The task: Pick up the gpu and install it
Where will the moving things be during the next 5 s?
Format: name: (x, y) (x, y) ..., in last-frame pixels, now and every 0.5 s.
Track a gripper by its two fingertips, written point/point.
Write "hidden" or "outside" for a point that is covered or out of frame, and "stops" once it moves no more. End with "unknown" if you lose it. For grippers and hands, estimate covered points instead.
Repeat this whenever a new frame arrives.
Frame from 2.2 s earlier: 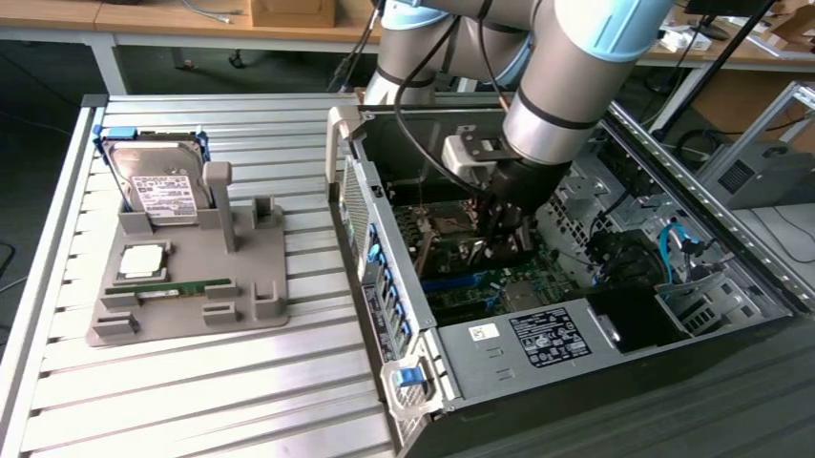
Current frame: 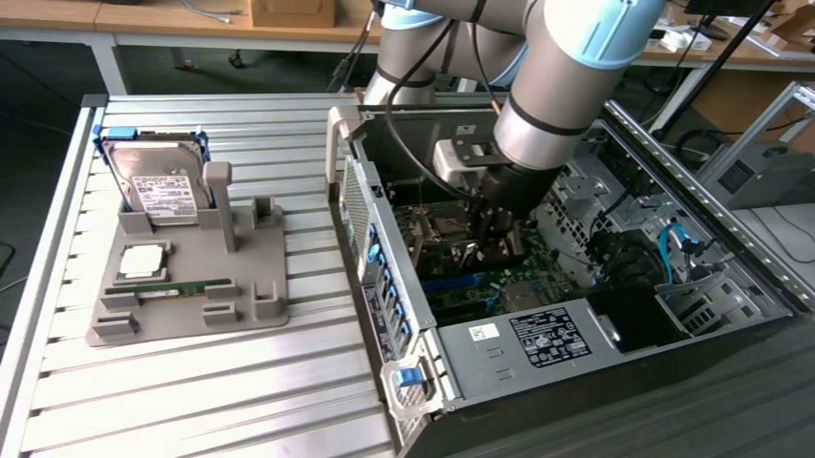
gripper: (469, 248)/(474, 262) (466, 248)/(471, 261) (465, 247)/(469, 260) (464, 247)/(469, 260) (460, 249)/(465, 262) (457, 250)/(461, 264) (456, 252)/(460, 266) (451, 253)/(456, 267) stops

